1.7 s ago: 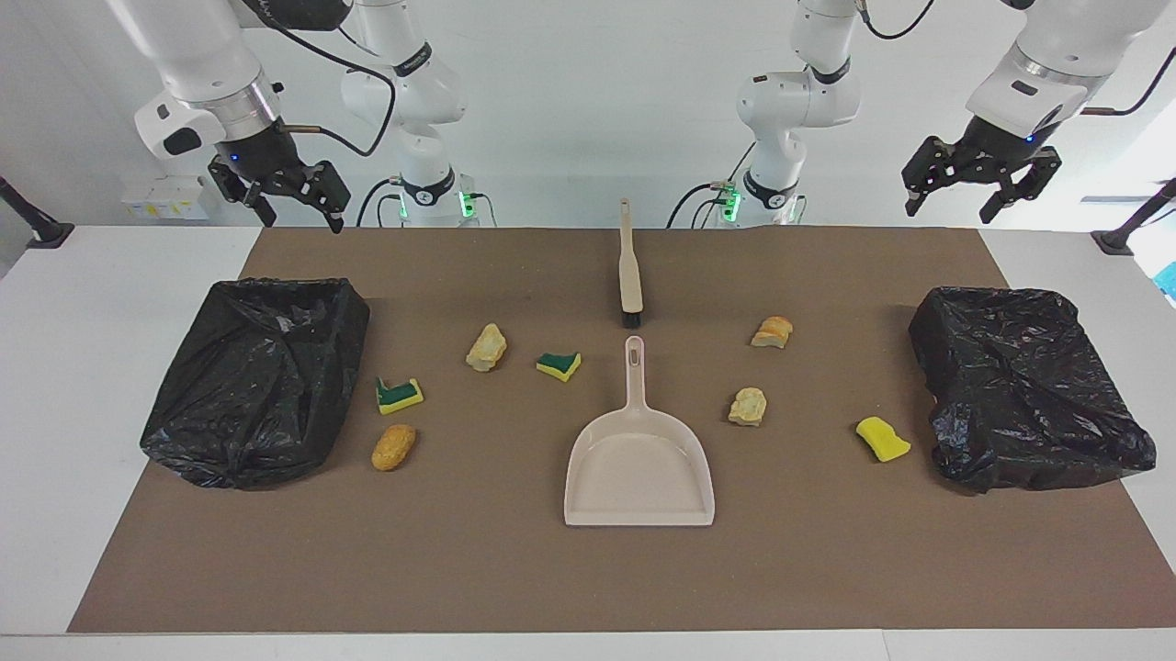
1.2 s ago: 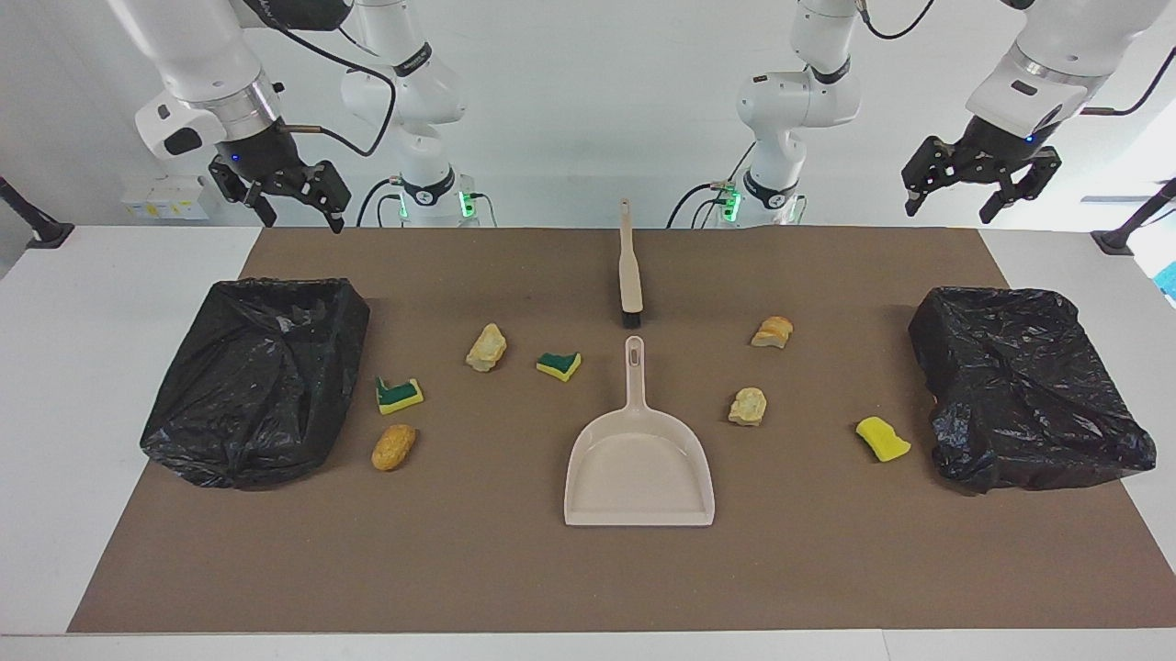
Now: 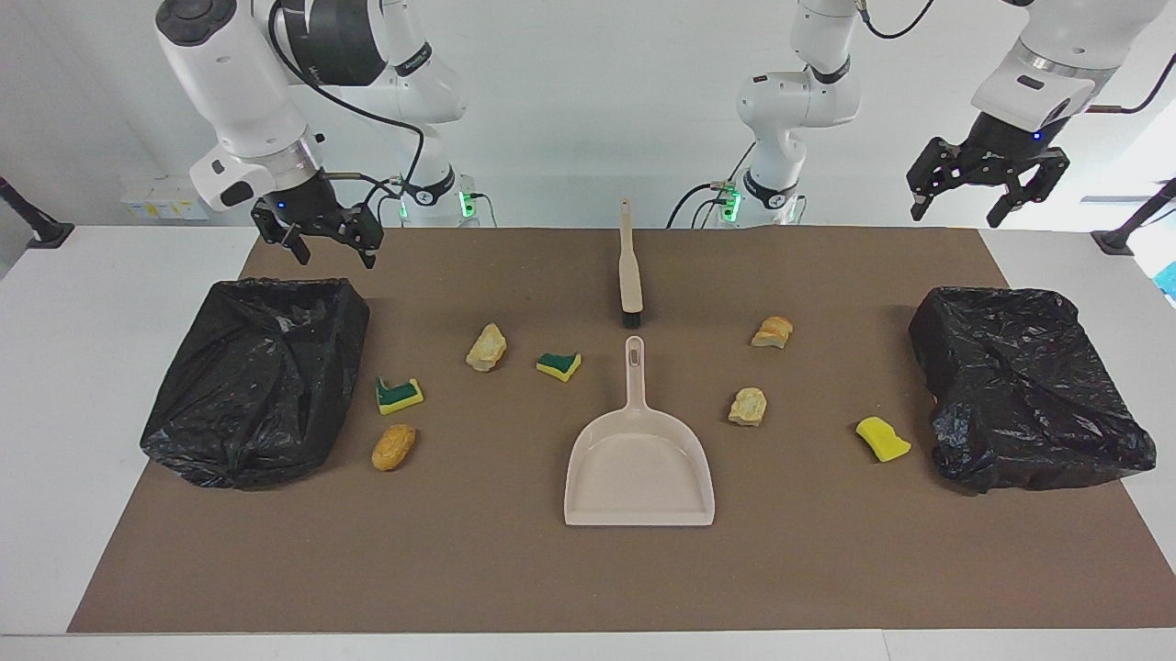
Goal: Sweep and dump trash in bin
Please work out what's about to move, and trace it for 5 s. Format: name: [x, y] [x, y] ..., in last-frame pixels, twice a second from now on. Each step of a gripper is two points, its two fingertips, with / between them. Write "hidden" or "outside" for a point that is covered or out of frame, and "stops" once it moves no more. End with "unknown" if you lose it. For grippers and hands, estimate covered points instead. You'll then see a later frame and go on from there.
beige dustpan: [638, 452] [638, 452] [638, 452] [638, 452] [638, 452] [638, 452] [640, 452] [641, 453] [602, 444] [546, 413] [530, 396]
robot's left gripper: [920, 215]/[991, 221] [919, 216]/[990, 221] [919, 216]/[989, 221] [917, 217]/[987, 222] [912, 217]/[982, 223] [899, 212]/[968, 218] [895, 212]/[963, 218] [884, 212]/[952, 218] [826, 219]/[890, 224] [743, 217]/[800, 222] [687, 220]/[738, 223]
robot's right gripper: [307, 260]/[367, 264] [393, 288]/[453, 290] [493, 331]/[549, 332] [562, 369]/[610, 371] [600, 385]/[640, 387] [613, 380]/[651, 378] [620, 379]/[640, 378] [619, 376]/[636, 374] [544, 362]/[562, 355] [463, 343]/[478, 331] [431, 345]/[441, 329]

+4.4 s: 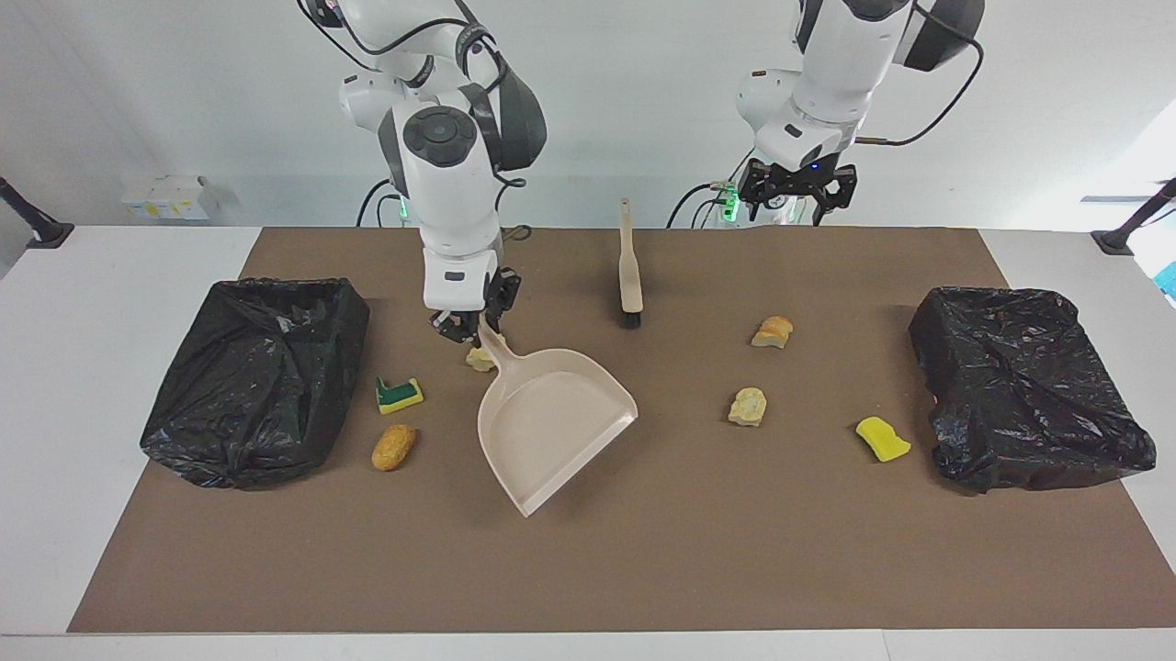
beige dustpan: [549, 417] [534, 400] [520, 386] [529, 372] [536, 359] [531, 356] [531, 356] [529, 354] [531, 351] stops
beige hand brush: [628, 268] [628, 268] [628, 268] [628, 268] [628, 268] [628, 268] [628, 268] [628, 268] [627, 269] [656, 275] [717, 296]
robot's left gripper: [756, 218]/[814, 221] [699, 220]/[751, 223] [658, 220]/[706, 222] [618, 219]/[661, 220] [610, 229]/[652, 230] [606, 228]/[647, 229] [614, 231]/[636, 232] [617, 232]/[633, 232] [617, 231]/[628, 232] [639, 233]/[651, 232] [693, 246]/[706, 244]
robot's right gripper: [476, 344]/[492, 333] [431, 347]/[441, 331] [432, 337]/[439, 321] [447, 340]/[451, 324] [454, 342]/[457, 326] [454, 340]/[457, 324] stops

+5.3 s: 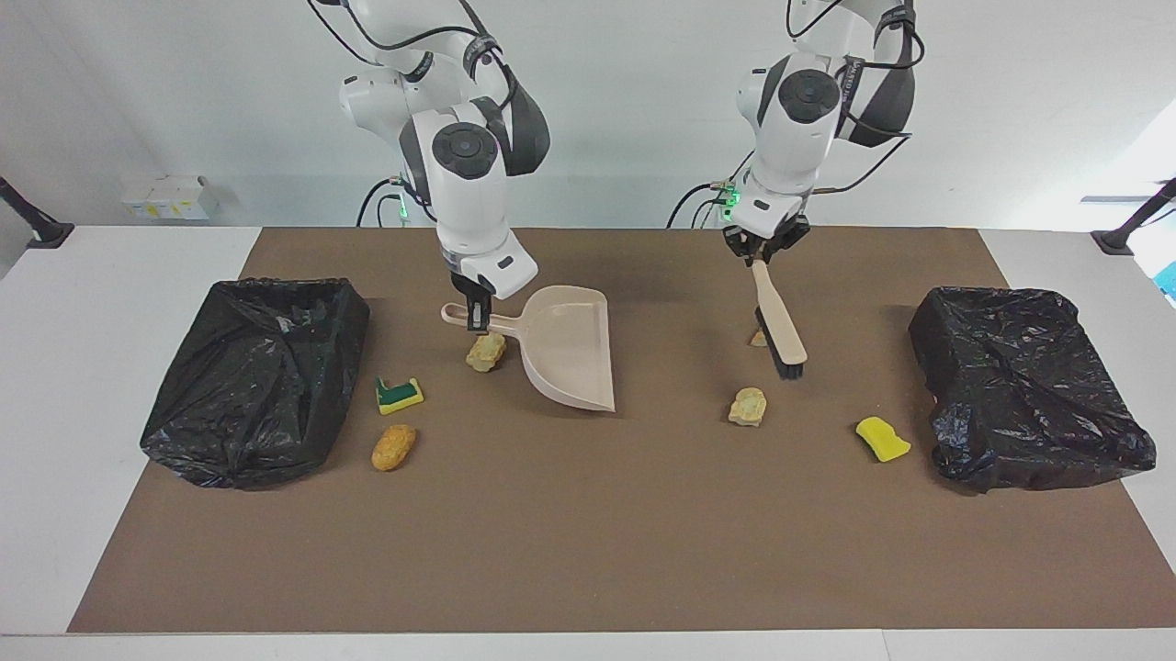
beige dustpan: [555, 345] [581, 352] [587, 355] [588, 356] [586, 357] [584, 358] [584, 358] [584, 358] [584, 358] [580, 361] [573, 365]
beige hand brush: [775, 316] [848, 352] [890, 395] [924, 433] [911, 434] [847, 423] [775, 403] [708, 380] [653, 358] [658, 339] [692, 321]
yellow sponge: [882, 437] [882, 437] [882, 437] [882, 437] [877, 432] [822, 417] [753, 394] [689, 367] [635, 341] [615, 338] [612, 347]
pale bread piece: [746, 406] [746, 406] [746, 406] [746, 406] [746, 406] [746, 406] [721, 401] [668, 389] [618, 373] [597, 369] [590, 371]
robot's left gripper: [745, 262]/[759, 259] [833, 306]/[848, 303] [899, 365]/[915, 363] [908, 381]/[924, 380] [898, 377]/[914, 377] [860, 372]/[875, 373] [786, 353]/[799, 356] [704, 327]/[717, 332] [636, 296]/[648, 300] [634, 284]/[647, 286] [669, 268]/[682, 268]
robot's right gripper: [480, 333]/[481, 317] [520, 340]/[521, 326] [521, 342]/[522, 328] [520, 343]/[521, 328] [518, 344]/[519, 329] [517, 344]/[518, 330] [517, 344]/[518, 330] [517, 344]/[518, 330] [517, 344]/[518, 330] [515, 345]/[516, 331] [506, 348]/[508, 334]

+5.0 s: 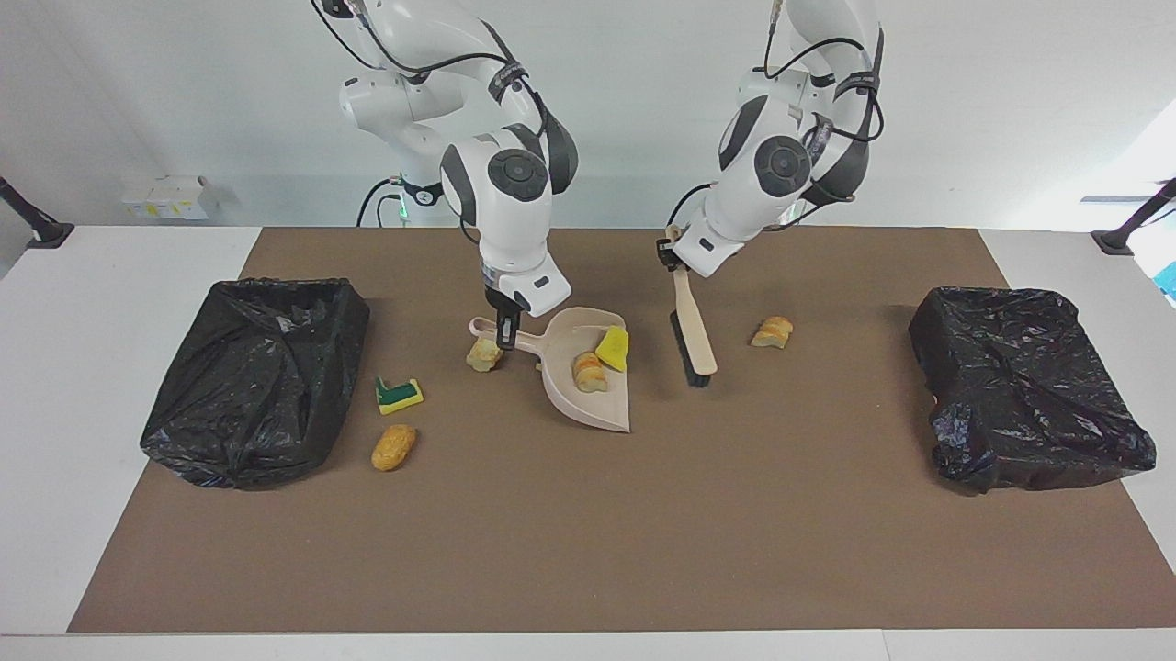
beige dustpan: [573, 365] [573, 365] [573, 365] [574, 365] [575, 365] [575, 365] [575, 365] [575, 365] [569, 373] [577, 385] [586, 394]
beige hand brush: [689, 321] [731, 318] [786, 307] [802, 294] [795, 300] [783, 305] [704, 324] [653, 314] [612, 310] [595, 309] [598, 310]
yellow sponge: [612, 347] [612, 347] [612, 347] [613, 347] [614, 347] [614, 347] [614, 347] [611, 346] [591, 349] [585, 358] [591, 368]
pale bread piece: [590, 371] [590, 371] [590, 371] [590, 371] [590, 371] [590, 371] [590, 371] [590, 371] [584, 382] [591, 396] [600, 407]
golden bread piece: [772, 332] [772, 332] [772, 332] [772, 332] [772, 332] [763, 335] [687, 362] [649, 365] [624, 370] [622, 377] [628, 385]
robot's left gripper: [663, 269]/[676, 269] [735, 266]/[747, 263] [777, 248]/[788, 244] [768, 250]/[780, 246] [760, 264]/[772, 260] [730, 290]/[741, 288] [662, 279]/[674, 279] [620, 267]/[631, 268] [586, 266]/[598, 268] [578, 265]/[589, 267] [590, 264]/[603, 266]
robot's right gripper: [506, 348]/[508, 334] [507, 348]/[508, 334] [507, 348]/[508, 334] [508, 348]/[510, 333] [508, 348]/[510, 333] [507, 348]/[509, 333] [506, 348]/[508, 334] [506, 349]/[508, 334] [496, 352]/[498, 338] [507, 365]/[512, 350] [509, 373]/[514, 359]

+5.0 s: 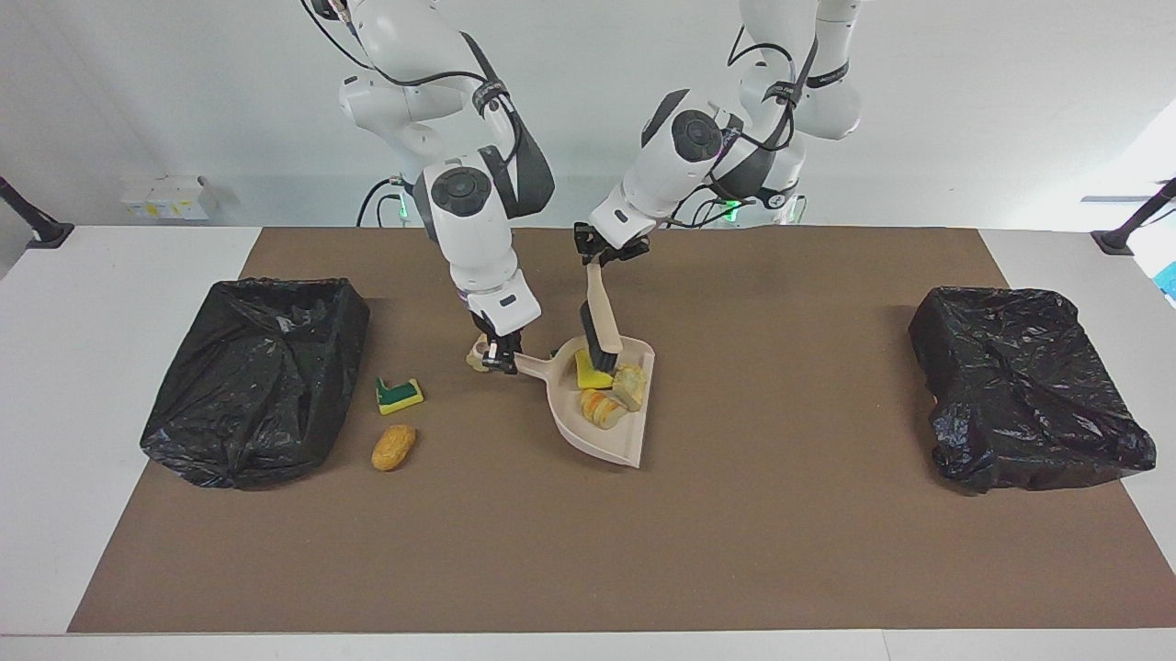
beige dustpan: [586, 395] [567, 393] [488, 382] [341, 356] [287, 341] [257, 334] [178, 317] [177, 324] [179, 328] [175, 331] [195, 335]
beige hand brush: [599, 310] [618, 307] [671, 284] [660, 241] [641, 241] [640, 243] [637, 252] [634, 253] [634, 253] [625, 248] [625, 248]
yellow sponge: [592, 369] [574, 366] [498, 355] [352, 332] [298, 319] [271, 311] [205, 297] [224, 317] [234, 327] [240, 338] [252, 351]
pale bread piece: [601, 408] [583, 406] [507, 397] [363, 373] [309, 359] [279, 351] [206, 344] [230, 377] [240, 397] stops
golden bread piece: [628, 386] [611, 384] [537, 371] [392, 343] [339, 328] [313, 325] [261, 320] [305, 315] stops
robot's left gripper: [593, 265]/[606, 267] [648, 253]/[661, 254] [666, 226]/[679, 225] [639, 198]/[651, 196] [625, 203]/[637, 202] [620, 207]/[632, 206] [620, 213]/[631, 212] [619, 214]/[631, 213] [615, 214]/[635, 213] [604, 212]/[644, 210] [602, 209]/[644, 207]
robot's right gripper: [508, 374]/[513, 359] [458, 372]/[463, 356] [365, 364]/[370, 347] [238, 350]/[244, 333] [157, 321]/[164, 305] [95, 282]/[104, 266] [63, 270]/[76, 254] [68, 276]/[81, 259] [71, 278]/[84, 261] [74, 278]/[85, 260] [80, 271]/[91, 253]

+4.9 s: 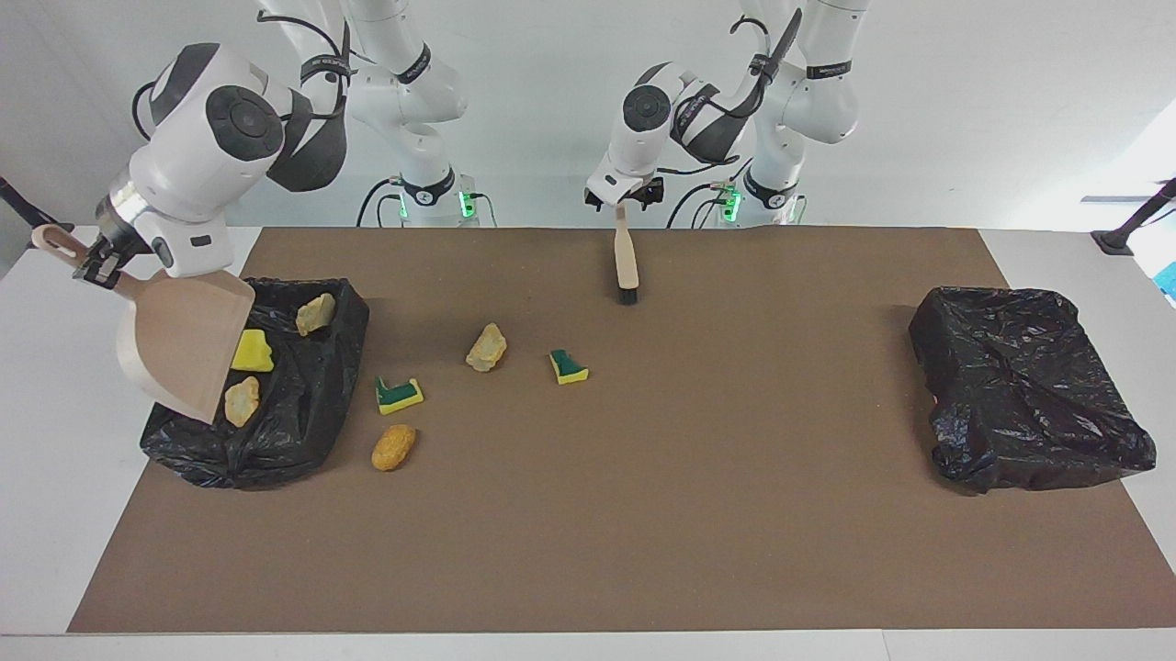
beige dustpan: [176, 334] [266, 336] [303, 342] [466, 394] [558, 437] [627, 465] [651, 473] stops
robot's left gripper: [598, 208]/[640, 207] [626, 215]/[669, 209] [651, 216]/[695, 208] [688, 229]/[737, 228] [737, 245]/[792, 248] [792, 239]/[852, 242] [838, 219]/[904, 223] [850, 224]/[917, 228] [866, 230]/[931, 234] [876, 232]/[942, 236] [889, 233]/[955, 235]
robot's right gripper: [76, 272]/[87, 254] [155, 284]/[165, 267] [271, 308]/[284, 293] [414, 325]/[430, 315] [521, 357]/[539, 353] [617, 391]/[634, 389] [614, 393]/[662, 387] [599, 352]/[652, 347] [612, 294]/[661, 289] [607, 241]/[652, 239] [604, 218]/[645, 219]

